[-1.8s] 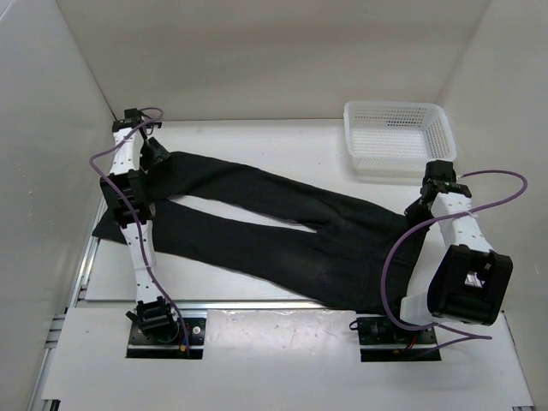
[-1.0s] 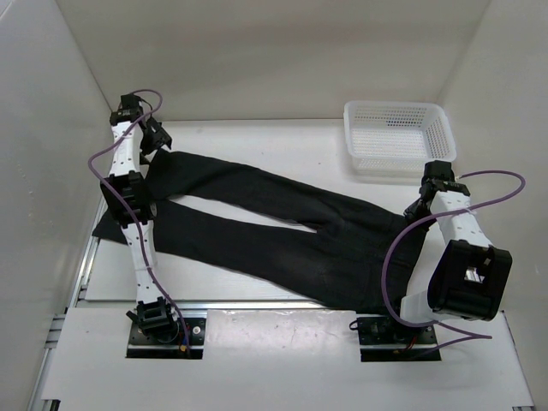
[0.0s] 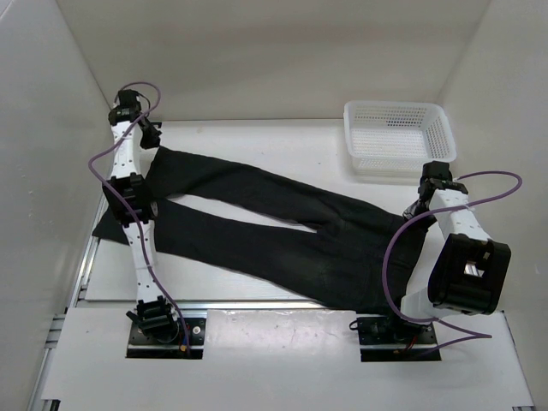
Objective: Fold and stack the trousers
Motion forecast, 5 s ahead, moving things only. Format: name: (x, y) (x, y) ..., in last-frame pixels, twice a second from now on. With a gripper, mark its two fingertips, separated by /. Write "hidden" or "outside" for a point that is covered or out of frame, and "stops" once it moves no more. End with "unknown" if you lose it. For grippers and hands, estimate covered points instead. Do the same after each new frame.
black trousers: (278, 232) (278, 232) (278, 231) (277, 228) (277, 228) (277, 228) (277, 215) (277, 212) (278, 210) (285, 199) (285, 199)
robot's left gripper: (157, 146)/(157, 146) (149, 158)/(167, 144) (161, 160)/(161, 160) (149, 138)/(151, 137) (137, 137)/(148, 129) (190, 185)/(190, 185) (191, 174)/(191, 174) (163, 194)/(165, 193) (169, 232)/(170, 231) (172, 201)/(175, 198) (133, 222)/(150, 204)
robot's right gripper: (412, 229)/(412, 229) (412, 230)/(412, 230) (411, 230)/(411, 230) (411, 230)/(411, 230) (409, 211)/(421, 221) (384, 231)/(384, 231) (384, 203)/(386, 205) (392, 201)/(411, 218) (376, 254)/(380, 258) (377, 237)/(382, 242) (375, 224)/(394, 243)

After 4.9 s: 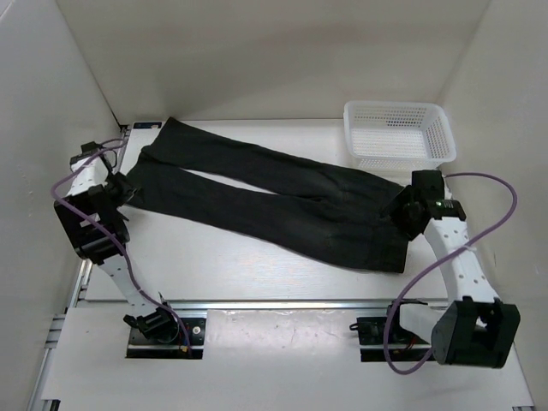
black trousers: (285, 199) (285, 199) (285, 199) (282, 198) (276, 196) (281, 202) (292, 211) stops
robot's left gripper: (130, 219)/(144, 202) (146, 212)/(148, 210) (145, 205)/(145, 205) (143, 196)/(143, 196) (124, 172)/(124, 172) (116, 189)/(116, 189) (135, 137)/(135, 137) (161, 166)/(161, 166) (179, 189)/(185, 185) (182, 188)/(189, 184) (181, 186)/(181, 186)
robot's right gripper: (383, 216)/(397, 231) (365, 253)/(380, 276) (367, 254)/(376, 273) (381, 256)/(381, 256) (404, 230)/(404, 230) (412, 251)/(412, 251) (422, 234)/(422, 234) (419, 229)/(419, 229) stops

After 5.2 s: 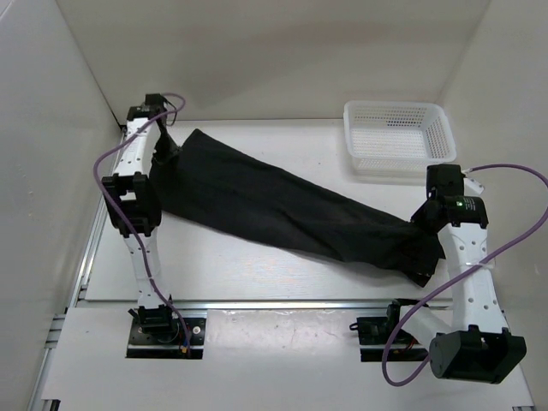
black trousers: (291, 208) (302, 204) (306, 201) (305, 199) (305, 199) (305, 199) (293, 204) (287, 205) (286, 205) (285, 204) (286, 195)
robot's left gripper: (173, 169)/(173, 169) (173, 130)/(173, 130) (180, 126)/(180, 126) (178, 138)/(196, 124) (168, 161)/(187, 148) (179, 173)/(187, 167) (157, 183)/(157, 183) (148, 178)/(148, 178) stops
robot's right gripper: (424, 227)/(424, 227) (425, 218)/(425, 218) (427, 212)/(427, 212) (423, 187)/(443, 206) (401, 220)/(415, 235) (395, 220)/(415, 240) (385, 232)/(403, 254) (378, 234)/(390, 254) (388, 224)/(402, 248) (381, 236)/(394, 259) (396, 234)/(397, 234)

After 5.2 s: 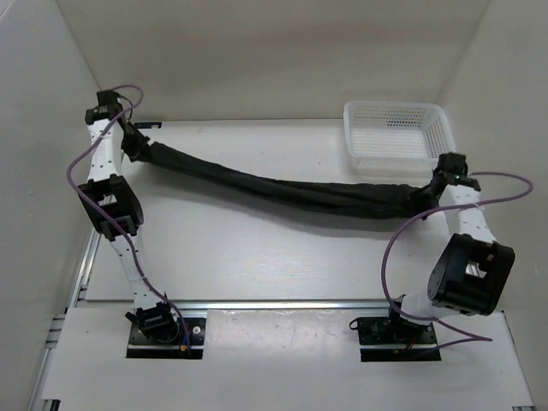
black trousers: (288, 190) (288, 198) (289, 209) (289, 216) (285, 215) (280, 214) (293, 219) (300, 222) (302, 225) stops
robot's left gripper: (148, 156)/(148, 156) (153, 173)/(154, 173) (129, 195)/(141, 181) (148, 211)/(160, 194) (144, 191)/(144, 191) (139, 157)/(139, 157) (209, 142)/(209, 142) (243, 226)/(269, 225) (265, 208)/(283, 209) (268, 221)/(269, 221) (273, 207)/(273, 207)
robot's right gripper: (406, 209)/(408, 212) (415, 222)/(417, 226) (423, 214)/(435, 235) (417, 205)/(431, 225) (411, 204)/(425, 224) (405, 201)/(419, 220) stops

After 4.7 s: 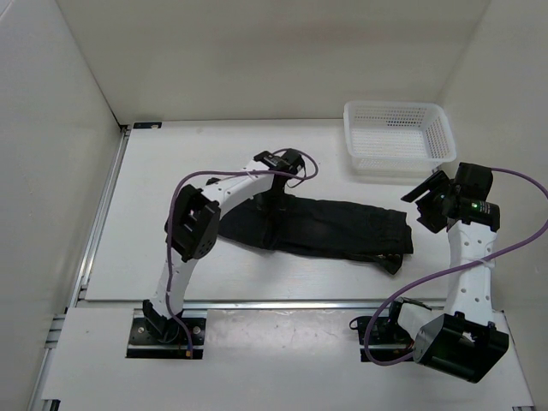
black trousers: (302, 225) (306, 226) (307, 226) (307, 226) (307, 226) (307, 226) (307, 226) (307, 226) (307, 226) (284, 221) (254, 206)
robot's left gripper: (268, 217)/(268, 217) (270, 212)/(289, 215) (269, 221)/(293, 227) (275, 228)/(276, 228) (275, 203)/(276, 203) (288, 211)/(289, 211) (283, 220)/(307, 222) (203, 194)/(225, 188) (203, 221)/(221, 215) (196, 207)/(197, 207) (188, 163)/(189, 163)
robot's right gripper: (404, 198)/(419, 217) (404, 198)/(418, 217) (403, 198)/(418, 217) (403, 198)/(418, 217) (403, 197)/(417, 216) (403, 197)/(417, 216) (403, 197)/(417, 216) (402, 198)/(417, 217) (402, 198)/(416, 216) (390, 201)/(403, 216) (339, 218)/(361, 231)

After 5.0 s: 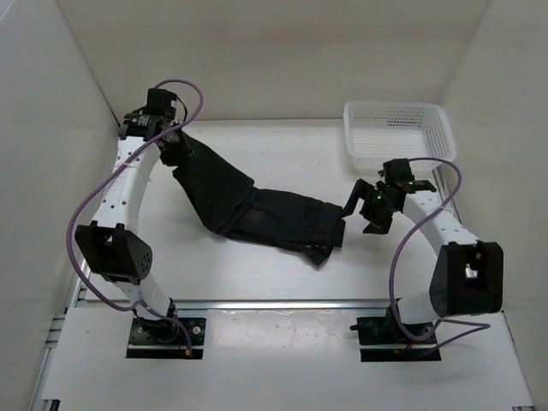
black trousers: (253, 206) (264, 210) (265, 207) (265, 209) (255, 206) (242, 202) (238, 202) (235, 204) (236, 205) (239, 206) (234, 204)
robot's left gripper: (186, 163)/(187, 163) (215, 161)/(216, 161) (246, 165)/(247, 164) (266, 177)/(267, 177) (200, 160)/(201, 160) (172, 161)/(173, 161) (160, 166)/(161, 165) (154, 172)/(155, 171) (153, 173)/(154, 173) (151, 179)/(152, 179) (151, 180)/(152, 180)
robot's right gripper: (341, 216)/(363, 230) (324, 239)/(324, 239) (297, 230)/(318, 236) (340, 208)/(361, 217) (361, 221)/(372, 226) (361, 225)/(372, 230) (360, 227)/(371, 232) (355, 227)/(369, 232) (309, 236)/(330, 244) (319, 235)/(319, 235) (325, 231)/(344, 238)

